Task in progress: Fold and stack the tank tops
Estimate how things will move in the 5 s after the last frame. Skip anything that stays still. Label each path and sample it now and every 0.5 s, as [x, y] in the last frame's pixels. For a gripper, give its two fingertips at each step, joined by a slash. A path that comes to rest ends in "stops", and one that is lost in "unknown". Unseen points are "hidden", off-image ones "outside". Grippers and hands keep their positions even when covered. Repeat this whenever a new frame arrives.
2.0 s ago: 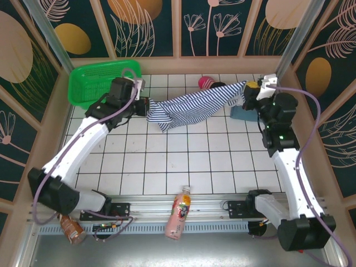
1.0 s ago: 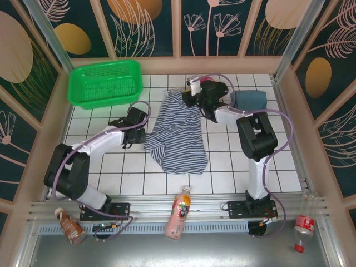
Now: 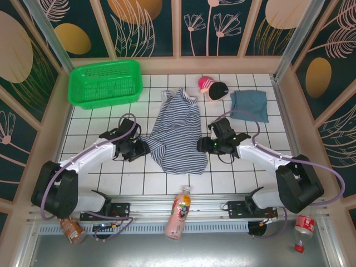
striped tank top: [177, 135] [177, 135] [177, 135] [176, 136] [176, 107] [177, 88] [179, 77] [177, 95] [173, 119] [168, 115] [172, 100]
robot's left gripper: [139, 156]/[147, 152] [146, 149]/[146, 149] [142, 145]/[143, 145] [137, 150]/[137, 149] [129, 100]/[129, 99] [101, 48]/[102, 48] [119, 32]/[120, 32] [116, 52]/[117, 52] [120, 134]/[121, 134] [99, 92]/[99, 91] [115, 41]/[116, 41]
robot's right gripper: [199, 147]/[208, 148] [197, 160]/[206, 159] [199, 169]/[206, 168] [204, 167]/[204, 167] [227, 108]/[228, 108] [244, 55]/[244, 55] [231, 35]/[231, 35] [223, 68]/[223, 68] [214, 141]/[215, 141] [229, 106]/[229, 106] [226, 56]/[226, 56]

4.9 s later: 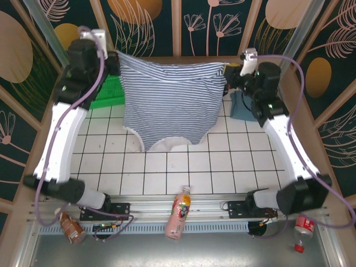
striped tank top: [171, 101] [173, 97] [173, 102] [170, 130] [172, 140] [173, 142] [173, 145] [176, 145] [185, 136] [189, 134] [190, 134]
robot's left gripper: [111, 54]/[112, 54] [114, 21]/[115, 21] [113, 107]/[114, 107] [117, 152]/[117, 152] [124, 172]/[124, 171] [113, 178]/[122, 173] [138, 146]/[145, 144] [141, 144]/[149, 142] [157, 157]/[164, 154] [166, 152]/[174, 150] [173, 146]/[181, 145]
robot's right gripper: [226, 66]/[227, 66] [228, 35]/[228, 35] [223, 109]/[223, 109] [219, 158]/[219, 158] [220, 169]/[221, 169] [219, 165]/[225, 167] [202, 147]/[208, 148] [200, 140]/[206, 141] [209, 122]/[215, 122] [214, 115]/[221, 115] [227, 143]/[231, 145]

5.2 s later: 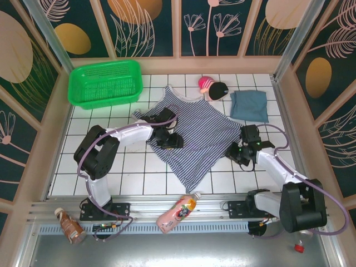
striped tank top: [190, 134] [190, 134] [190, 134] [188, 133] [186, 133] [186, 133] [194, 137] [196, 137] [195, 137] [192, 139] [188, 144]
robot's left gripper: [173, 147]/[181, 147] [168, 151]/[177, 151] [168, 152]/[176, 151] [161, 148]/[169, 147] [162, 144]/[170, 144] [161, 148]/[168, 147] [168, 159]/[176, 158] [173, 134]/[181, 134] [151, 130]/[159, 131] [152, 149]/[160, 149] [151, 158]/[160, 158]
robot's right gripper: [227, 155]/[231, 157] [218, 151]/[222, 153] [220, 153]/[223, 154] [225, 156]/[229, 157] [225, 151]/[229, 152] [206, 160]/[209, 160] [220, 159]/[224, 160] [216, 144]/[222, 146] [211, 153]/[218, 155] [217, 141]/[224, 142] [211, 144]/[218, 144]

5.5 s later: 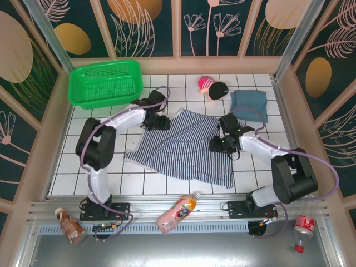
striped tank top: [184, 148] [180, 147] [177, 144] stops
robot's left gripper: [158, 128]/[166, 128] [144, 125]/[153, 125] [132, 129]/[141, 128] [133, 128]/[143, 127] [117, 161]/[129, 157] [116, 176]/[126, 170] [113, 175]/[121, 168] [116, 174]/[119, 172] [117, 169]/[120, 167] [134, 170]/[142, 165] [152, 179]/[160, 173]
robot's right gripper: [212, 148]/[220, 149] [210, 146]/[218, 148] [210, 145]/[218, 147] [210, 141]/[219, 143] [217, 159]/[228, 162] [219, 176]/[229, 179] [222, 174]/[229, 178] [224, 174]/[227, 176] [223, 165]/[225, 166] [223, 163]/[224, 163] [223, 161]/[224, 162]

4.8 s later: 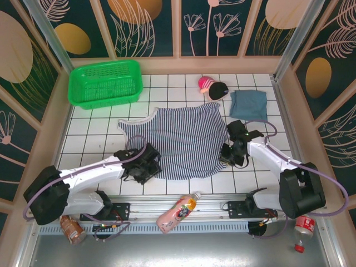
robot's left gripper: [149, 177]/[157, 171] [153, 180]/[156, 178] [155, 169]/[156, 169] [155, 159]/[156, 158] [156, 152]/[156, 152] [155, 156]/[156, 155] [147, 166]/[154, 163] [123, 180]/[132, 175] [118, 177]/[125, 173] [119, 175]/[120, 174] [119, 172]/[119, 172]
robot's right gripper: [222, 161]/[224, 162] [223, 161]/[225, 162] [224, 164]/[226, 165] [223, 160]/[225, 161] [222, 157]/[225, 158] [221, 170]/[228, 173] [221, 179]/[225, 180] [224, 175]/[225, 175] [224, 174]/[226, 174] [226, 174]/[227, 174] [227, 165]/[228, 166]

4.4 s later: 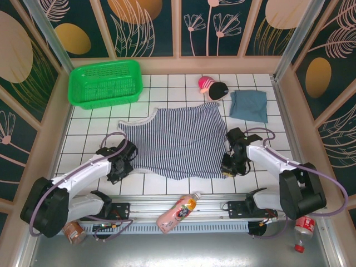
robot's left gripper: [121, 175]/[122, 174] [119, 172]/[120, 172] [119, 173]/[120, 173] [120, 170]/[120, 169] [120, 167]/[121, 166] [118, 173]/[118, 172] [119, 171]/[120, 171] [118, 170]/[122, 167] [119, 158]/[129, 152] [161, 165]/[171, 162] [166, 166]/[173, 164]
robot's right gripper: [225, 174]/[226, 174] [227, 167]/[228, 167] [225, 160]/[226, 161] [222, 157]/[223, 158] [223, 152]/[224, 153] [227, 163]/[228, 163] [226, 159]/[227, 159] [222, 153]/[225, 154] [221, 147]/[225, 150] stops

